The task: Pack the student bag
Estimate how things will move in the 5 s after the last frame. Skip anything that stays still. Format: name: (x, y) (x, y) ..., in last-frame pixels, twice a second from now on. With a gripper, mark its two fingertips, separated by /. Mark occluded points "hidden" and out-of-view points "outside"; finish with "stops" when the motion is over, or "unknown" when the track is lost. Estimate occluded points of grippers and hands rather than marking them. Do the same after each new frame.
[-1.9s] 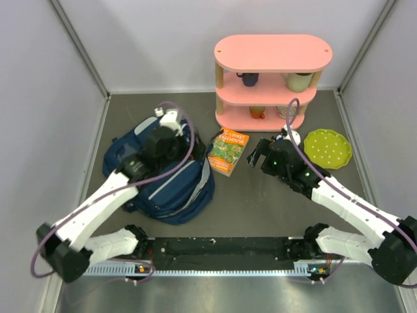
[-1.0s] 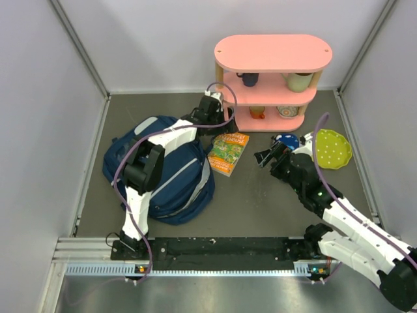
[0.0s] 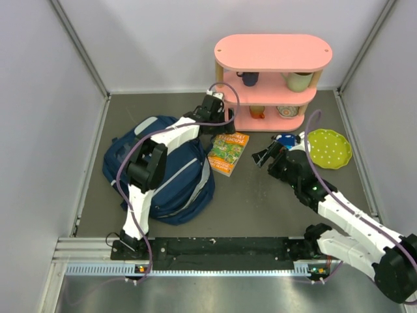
orange paperback book: (228, 151) (228, 151) (229, 153) (232, 156) (238, 160) (245, 164) (247, 165) (247, 165) (248, 165) (249, 164) (251, 165)
left gripper: (230, 134)/(233, 121) (228, 136)/(230, 124) (226, 149)/(229, 134) (229, 152)/(232, 138) (232, 159)/(234, 143) (236, 167)/(237, 150) (242, 169)/(242, 150) (240, 175)/(241, 157) (239, 175)/(240, 158) stops
right gripper: (252, 155)/(259, 167) (250, 155)/(258, 166) (250, 156)/(258, 167) (251, 158)/(258, 168) (252, 165)/(260, 175) (253, 174)/(261, 183) (254, 177)/(262, 185) (254, 174)/(263, 183) stops

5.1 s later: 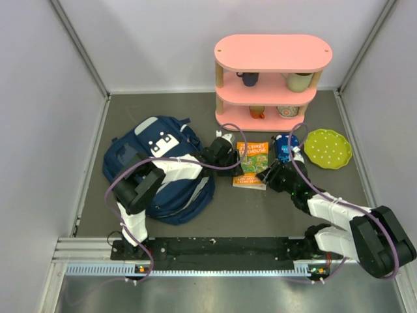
orange paperback book: (251, 166) (252, 164) (252, 164) (255, 166) (254, 168) (236, 168) (208, 171) (205, 174) (203, 176) (197, 170) (197, 156)
left gripper: (239, 175)/(238, 161) (239, 175)/(238, 161) (240, 175)/(239, 161) (237, 174)/(235, 158) (229, 172)/(226, 156) (204, 174)/(204, 160) (185, 181)/(187, 168) (189, 186)/(195, 174) (195, 183)/(200, 175) (192, 175)/(196, 171) (191, 163)/(195, 158)
right gripper: (257, 175)/(265, 183) (256, 172)/(265, 181) (260, 175)/(266, 182) (261, 174)/(266, 180) (260, 173)/(264, 178) (246, 175)/(249, 179) (221, 181)/(224, 184) (220, 184)/(222, 187) (218, 186)/(220, 189) (229, 178)/(237, 187) (229, 172)/(240, 184)

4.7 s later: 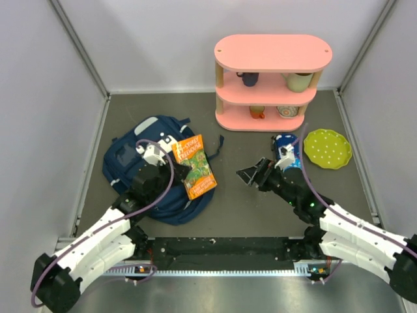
orange paperback book: (194, 167) (200, 148) (206, 146) (209, 154) (210, 160) (211, 161) (211, 161) (207, 158) (202, 152) (207, 156) (209, 156)
left gripper: (189, 172)/(192, 168) (193, 156)/(197, 150) (199, 154)/(203, 149) (201, 162)/(205, 157) (202, 165)/(206, 159) (204, 163)/(208, 158) (205, 160)/(209, 155) (202, 155)/(205, 150) (195, 150)/(198, 145) (199, 153)/(203, 148) (202, 153)/(205, 149)
right gripper: (237, 172)/(248, 185) (224, 173)/(234, 184) (219, 172)/(228, 182) (219, 173)/(226, 181) (220, 176)/(226, 181) (223, 176)/(228, 182) (227, 176)/(233, 183) (229, 175)/(237, 184) (229, 173)/(239, 183) (225, 170)/(234, 179) (223, 165)/(230, 172)

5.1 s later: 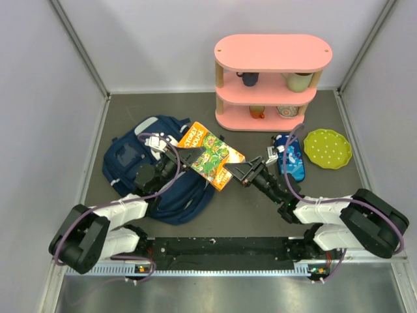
orange paperback book: (210, 156) (228, 158) (258, 163) (256, 169) (255, 170) stops
left gripper: (203, 153)/(206, 149) (201, 164)/(210, 156) (197, 189)/(196, 178) (202, 194)/(203, 180) (202, 196)/(206, 183) (201, 194)/(204, 186) (194, 190)/(197, 185) (197, 191)/(200, 185) (201, 189)/(204, 182) (211, 187)/(216, 175) (209, 189)/(212, 183)
right gripper: (223, 165)/(228, 170) (239, 167)/(243, 171) (263, 171)/(267, 177) (262, 176)/(265, 181) stops

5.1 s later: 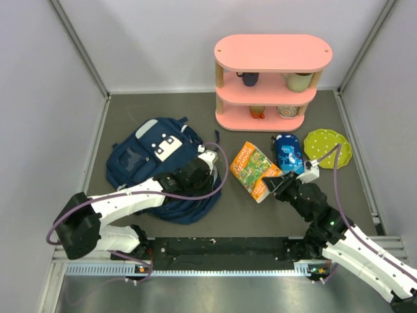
orange paperback book: (256, 172) (253, 173) (229, 176) (211, 188) (197, 180) (172, 168) hidden hidden hidden hidden hidden
left gripper: (208, 190)/(211, 184) (195, 185)/(198, 180) (177, 171)/(179, 167) (183, 170)/(184, 166) (183, 171)/(185, 167) (183, 171)/(185, 167) (182, 168)/(184, 164) (184, 169)/(186, 165) (194, 175)/(196, 171) (196, 176)/(198, 172) (197, 178)/(199, 174)
right gripper: (262, 177)/(265, 183) (260, 178)/(263, 183) (241, 180)/(245, 185) (224, 189)/(227, 193) (208, 179)/(211, 183) (185, 171)/(188, 176) (175, 173)/(180, 181) (193, 174)/(202, 186) (223, 166)/(228, 175) (221, 166)/(225, 175) (218, 167)/(222, 175)

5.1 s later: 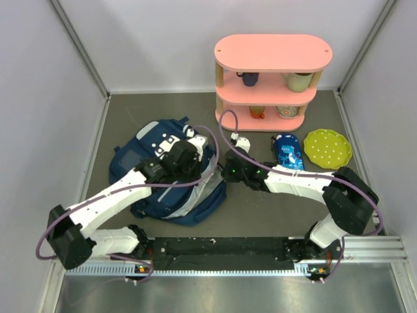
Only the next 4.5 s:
left gripper: (197, 178)/(199, 174) (217, 182)/(220, 177) (224, 182)/(227, 177) (223, 181)/(227, 174) (217, 191)/(223, 179) (208, 198)/(213, 186) (202, 194)/(204, 188) (206, 199)/(213, 187) (204, 199)/(210, 182) (186, 194)/(187, 177)
right gripper: (218, 167)/(222, 175) (226, 173)/(229, 180) (230, 174)/(233, 181) (232, 176)/(237, 185) (236, 183)/(243, 191) (235, 182)/(243, 191) (235, 184)/(243, 192) (235, 185)/(243, 193) (227, 184)/(235, 191) (217, 183)/(222, 188)

